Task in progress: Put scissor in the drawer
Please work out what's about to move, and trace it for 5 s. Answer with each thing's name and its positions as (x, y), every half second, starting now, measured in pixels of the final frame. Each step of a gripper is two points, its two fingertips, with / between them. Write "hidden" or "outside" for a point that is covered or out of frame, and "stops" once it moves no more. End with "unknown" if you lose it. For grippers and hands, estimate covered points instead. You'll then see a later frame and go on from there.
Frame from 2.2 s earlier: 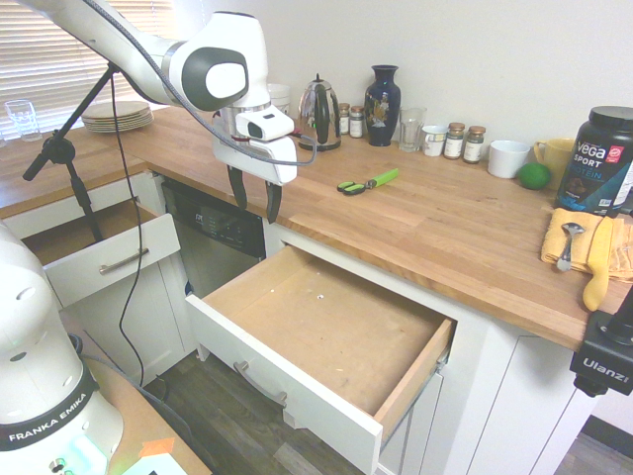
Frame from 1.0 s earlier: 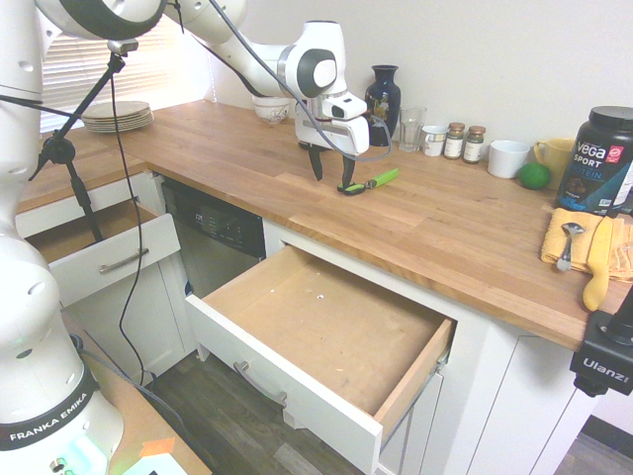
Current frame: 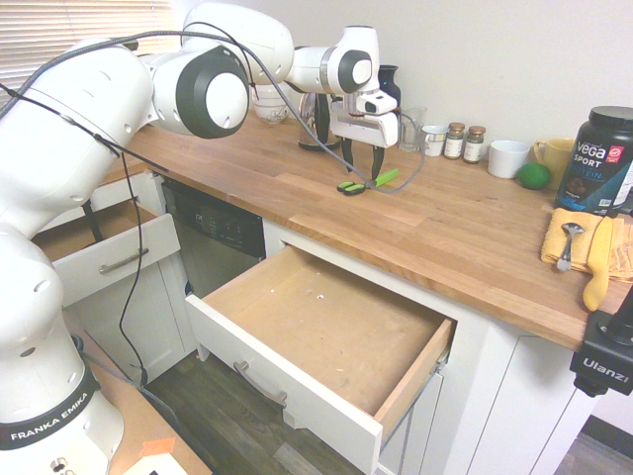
green and black scissors: (367, 182) (367, 182) (367, 182) (367, 182) (366, 182) (361, 182) (357, 180) (354, 165) (350, 150) (336, 141) (314, 148)
gripper: (399, 185)/(375, 177) (400, 185)/(377, 177) (401, 193)/(378, 185) (402, 197)/(379, 187) (398, 196)/(380, 189) (392, 195)/(385, 192) (390, 191)/(386, 189) (390, 168)/(386, 167) (386, 154)/(383, 152) (371, 144)/(367, 142) (347, 152)/(343, 151)

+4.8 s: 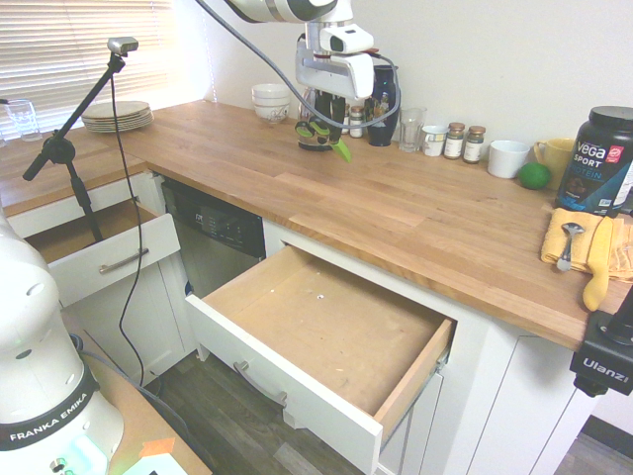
green and black scissors: (323, 139) (301, 162) (289, 203) (283, 251) (300, 296) (318, 310) (320, 312) (321, 315) (321, 319) (321, 324) (320, 329)
gripper: (360, 144)/(356, 142) (339, 173)/(335, 171) (327, 216)/(323, 214) (321, 266)/(317, 263) (339, 318)/(335, 314) (355, 328)/(351, 324) (356, 329)/(352, 325) (356, 330)/(352, 326) (356, 330)/(352, 326) (360, 332)/(349, 323) (363, 327)/(344, 312)

